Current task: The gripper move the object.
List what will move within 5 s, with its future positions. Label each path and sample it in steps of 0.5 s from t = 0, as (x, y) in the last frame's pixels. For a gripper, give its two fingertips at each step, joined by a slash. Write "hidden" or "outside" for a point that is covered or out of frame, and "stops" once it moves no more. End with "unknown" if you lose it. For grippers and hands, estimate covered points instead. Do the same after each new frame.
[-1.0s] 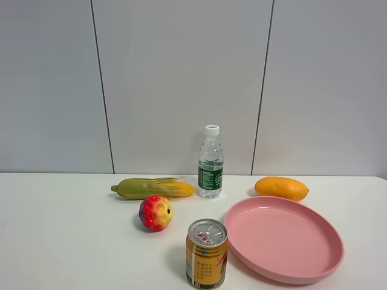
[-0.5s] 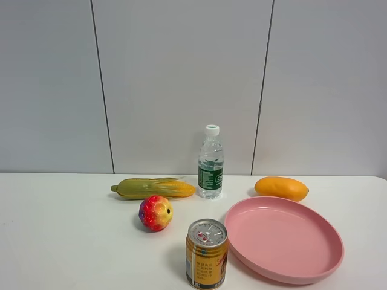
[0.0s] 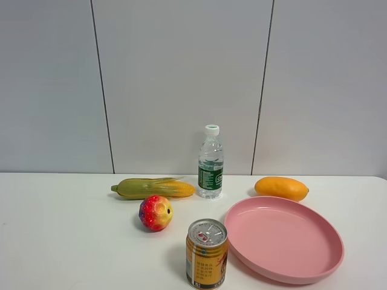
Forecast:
corn cob with green husk: (152, 188) (152, 188) (152, 188) (152, 188) (152, 188) (152, 188) (152, 188) (152, 188) (141, 183) (117, 116) (186, 95)
black robot gripper: outside outside (26, 31)/(26, 29) (94, 85)/(94, 82) (130, 136)/(130, 134) (145, 171)/(144, 166) (145, 190)/(145, 177) (149, 197)/(147, 182) (142, 191)/(141, 177) (124, 126)/(124, 110) (190, 108)/(190, 88)

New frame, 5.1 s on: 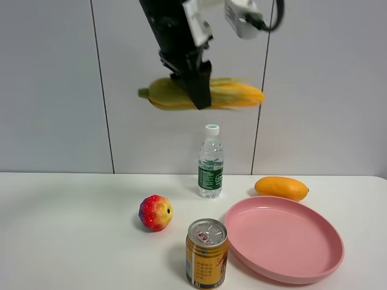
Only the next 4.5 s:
corn cob with green husk: (201, 94) (235, 170) (252, 213) (255, 220) stops
black robot gripper: (204, 107)/(204, 87) (235, 183)/(239, 166) (253, 224)/(259, 207) (247, 174)/(253, 154) (227, 65)/(233, 39) (17, 48)/(12, 31) outside outside outside outside

